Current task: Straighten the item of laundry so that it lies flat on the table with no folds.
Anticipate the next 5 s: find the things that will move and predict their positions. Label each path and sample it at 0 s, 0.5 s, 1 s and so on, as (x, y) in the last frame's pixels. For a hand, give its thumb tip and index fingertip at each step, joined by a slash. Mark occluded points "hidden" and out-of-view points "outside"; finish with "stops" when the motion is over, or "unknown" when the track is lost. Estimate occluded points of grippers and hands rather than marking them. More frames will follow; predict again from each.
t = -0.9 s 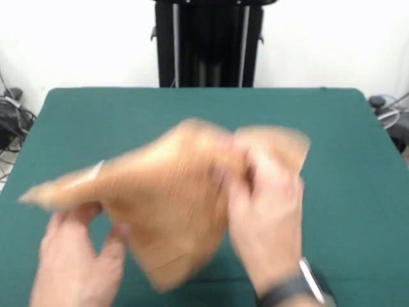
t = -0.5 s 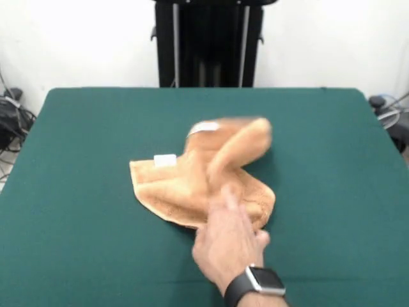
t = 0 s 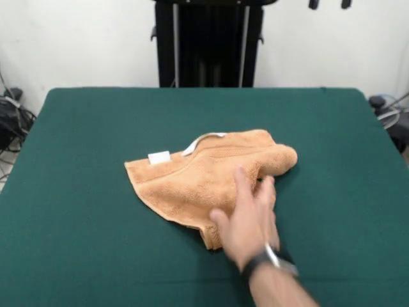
orange towel: (214, 180) (233, 181) (231, 187) (230, 191) stops
hand on the right: (213, 213)/(239, 168) (219, 168)/(229, 150) outside outside outside outside outside outside outside outside outside

